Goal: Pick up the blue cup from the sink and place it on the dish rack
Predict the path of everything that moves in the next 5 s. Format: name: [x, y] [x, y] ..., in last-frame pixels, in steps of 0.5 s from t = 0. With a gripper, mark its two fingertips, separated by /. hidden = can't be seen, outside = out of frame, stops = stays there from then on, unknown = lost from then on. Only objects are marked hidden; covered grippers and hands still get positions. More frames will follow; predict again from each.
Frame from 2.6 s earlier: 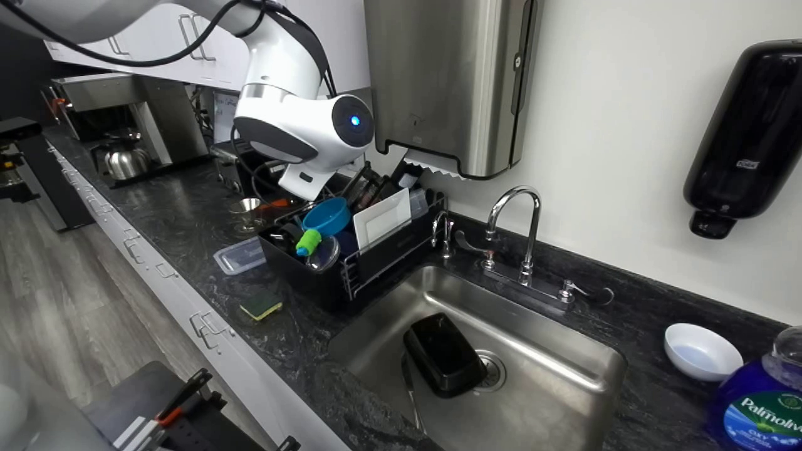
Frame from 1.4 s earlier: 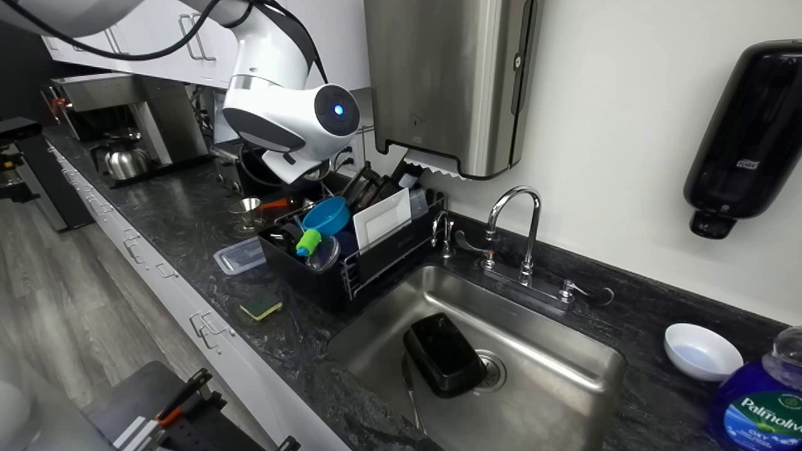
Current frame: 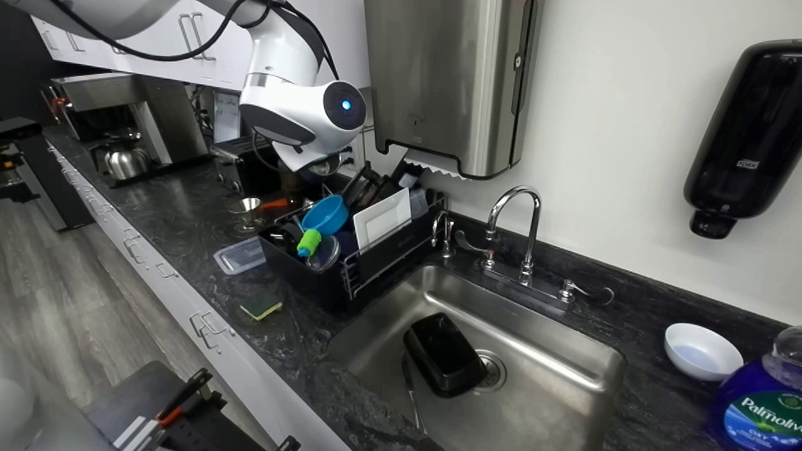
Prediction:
gripper: [303, 157]/[306, 157] [303, 156]/[306, 156] [308, 158]/[311, 158] [310, 159]/[313, 159] [310, 159]/[313, 160] [311, 159]/[313, 160] [309, 158]/[319, 160] [302, 153]/[331, 160] [305, 147]/[341, 155] [314, 146]/[351, 150] [321, 146]/[360, 146]

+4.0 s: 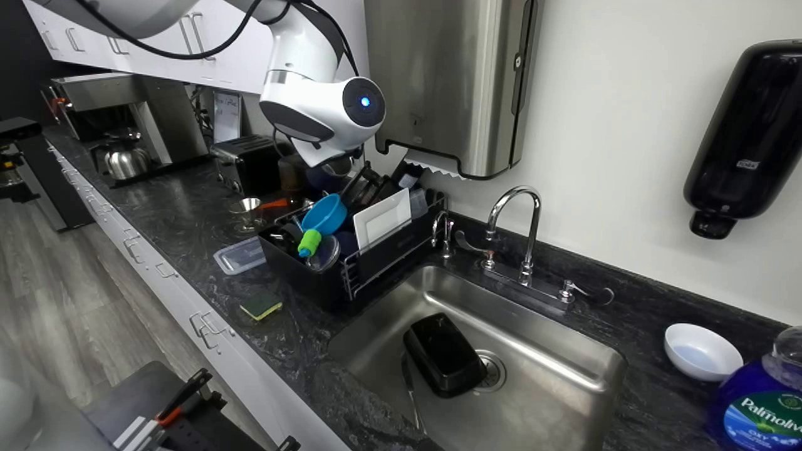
gripper: [305, 147]/[341, 155] [314, 146]/[351, 150] [321, 146]/[360, 146] [292, 141]/[333, 141] [254, 139]/[296, 140] [252, 171]/[286, 164] [265, 195]/[287, 182] [271, 197]/[286, 180] [274, 201]/[284, 176] [281, 216]/[282, 187] [299, 221]/[294, 188]

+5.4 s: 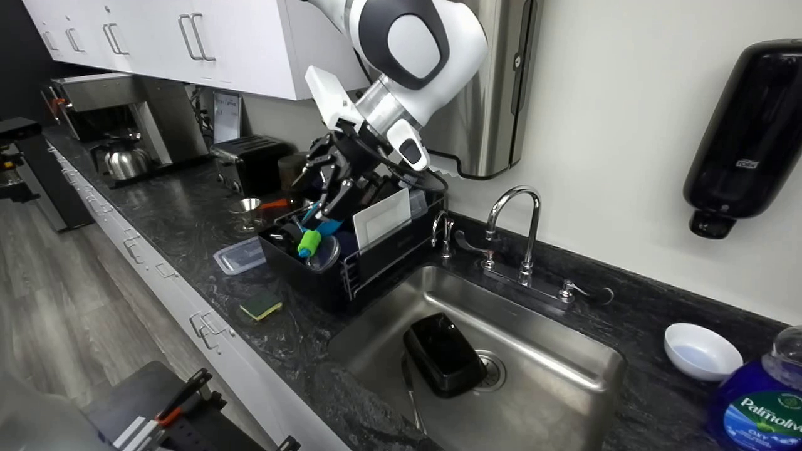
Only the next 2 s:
gripper: [310, 227]/[299, 192] [324, 237]/[307, 201] [336, 249]/[314, 213] [342, 256]/[319, 220] [342, 257]/[319, 220]

